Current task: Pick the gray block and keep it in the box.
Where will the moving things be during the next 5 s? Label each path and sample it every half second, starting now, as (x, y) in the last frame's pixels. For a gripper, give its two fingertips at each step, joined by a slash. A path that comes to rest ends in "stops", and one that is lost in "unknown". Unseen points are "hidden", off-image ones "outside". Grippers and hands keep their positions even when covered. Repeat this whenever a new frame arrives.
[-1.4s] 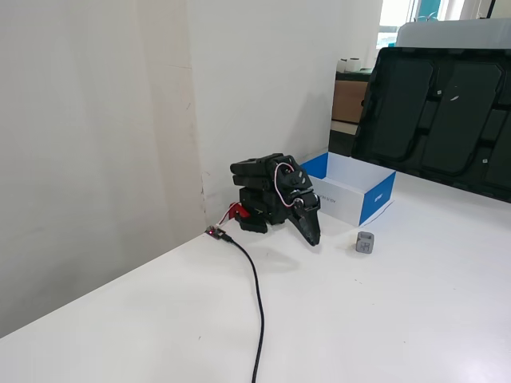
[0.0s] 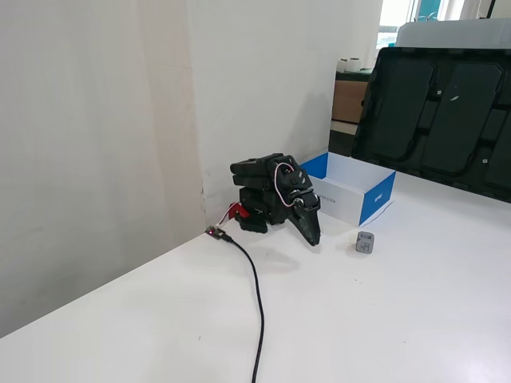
gray block: (365, 243) (365, 243) (365, 243) (365, 243) (365, 243) (365, 243) (365, 243) (365, 243) (364, 242) (362, 229) (360, 197)
black robot gripper: (314, 246)/(318, 243) (317, 244)/(321, 242) (321, 243)/(325, 240) (331, 230)/(335, 226) (342, 218)/(355, 213) (348, 221)/(376, 216) (347, 229)/(379, 228) (348, 237)/(380, 239) (351, 242)/(378, 245) (353, 232)/(372, 233) (353, 202)/(369, 200)

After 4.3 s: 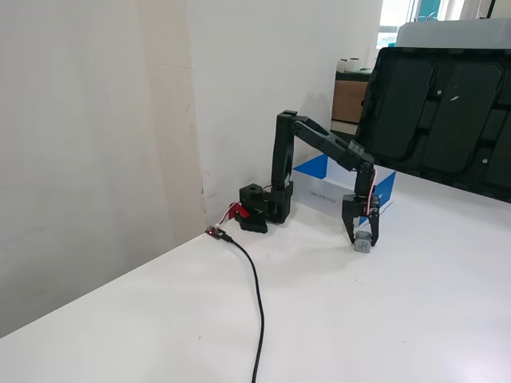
gray block: (363, 242) (361, 210) (359, 178) (357, 147) hidden hidden hidden hidden hidden hidden hidden
black robot gripper: (353, 243)/(373, 246) (353, 214)/(370, 213) (352, 184)/(367, 180) (352, 155)/(364, 148) (347, 159)/(359, 152) (347, 168)/(357, 162) (355, 184)/(362, 180) (349, 200)/(354, 197) (339, 216)/(344, 213) (330, 233)/(334, 230) (319, 243)/(324, 240)

